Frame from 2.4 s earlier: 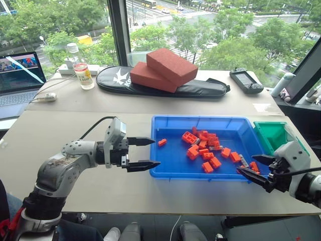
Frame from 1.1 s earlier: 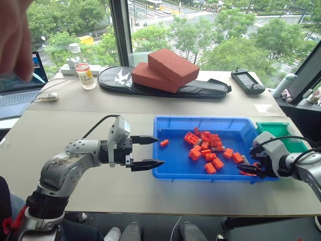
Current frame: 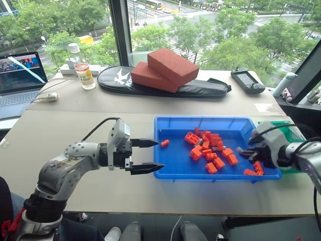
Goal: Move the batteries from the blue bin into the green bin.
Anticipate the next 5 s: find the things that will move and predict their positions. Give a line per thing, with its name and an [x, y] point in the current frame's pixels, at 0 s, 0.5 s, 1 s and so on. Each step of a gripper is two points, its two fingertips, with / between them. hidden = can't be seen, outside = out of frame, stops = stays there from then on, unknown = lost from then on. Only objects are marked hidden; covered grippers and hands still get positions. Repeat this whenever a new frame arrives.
grey battery: [242, 153] [269, 143] [281, 150] hidden hidden hidden hidden hidden hidden hidden hidden
grey battery: [215, 148] [215, 148] [215, 148] [215, 148] [216, 148] [218, 148] [217, 146] [216, 146] [217, 145] [217, 146] [229, 129]
clump of red toy bricks: [213, 140] [213, 140] [213, 140] [213, 140] [222, 133] [236, 123] [246, 137] [247, 158] stops
red toy brick: [232, 160] [231, 159] [230, 158] [230, 158] [230, 158] [230, 158] [230, 158] [223, 158] [221, 158] stops
right gripper: [239, 154]/[244, 150] [265, 132]/[276, 124] [251, 126]/[273, 119] [215, 137]/[232, 131] [215, 136]/[230, 130] [231, 126]/[244, 121] [242, 142]/[255, 136] [218, 144]/[234, 136] [210, 147]/[224, 139] [208, 148]/[216, 145] [220, 130]/[227, 128]

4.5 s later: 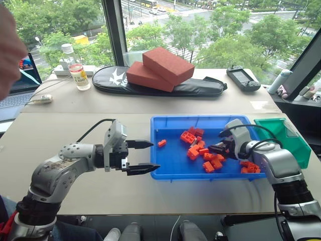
grey battery: [217, 146] [229, 129] [278, 121] hidden [274, 140] [274, 140] [274, 140] [274, 140] hidden [274, 140] [274, 140]
large red toy brick: [188, 137] [188, 137] [188, 137] [188, 137] [188, 137] [186, 137] [173, 134] [162, 131] stops
small red toy brick: [162, 143] [162, 143] [162, 143] [162, 143] [162, 143] [162, 143] [164, 143] [169, 148] [170, 151] stops
stepped red toy brick: [193, 153] [193, 153] [193, 153] [193, 153] [193, 153] [193, 153] [193, 153] [193, 153] [195, 154] [205, 161] [205, 161]
right gripper: [208, 148]/[216, 145] [220, 130]/[227, 128] [270, 122]/[276, 119] [209, 123]/[224, 112] [183, 136]/[196, 126] [182, 140]/[190, 132] [169, 137]/[178, 128] [169, 136]/[180, 123] [187, 147]/[199, 133] [189, 152]/[198, 138] [189, 150]/[197, 141]

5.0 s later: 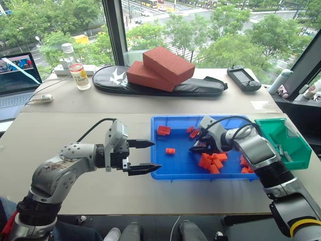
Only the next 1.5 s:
grey battery: [196, 145] [263, 134] [282, 139] [276, 145]
right gripper: [189, 150]/[197, 141] [258, 131]/[263, 130] [274, 111]/[292, 109] [248, 103]/[272, 93]

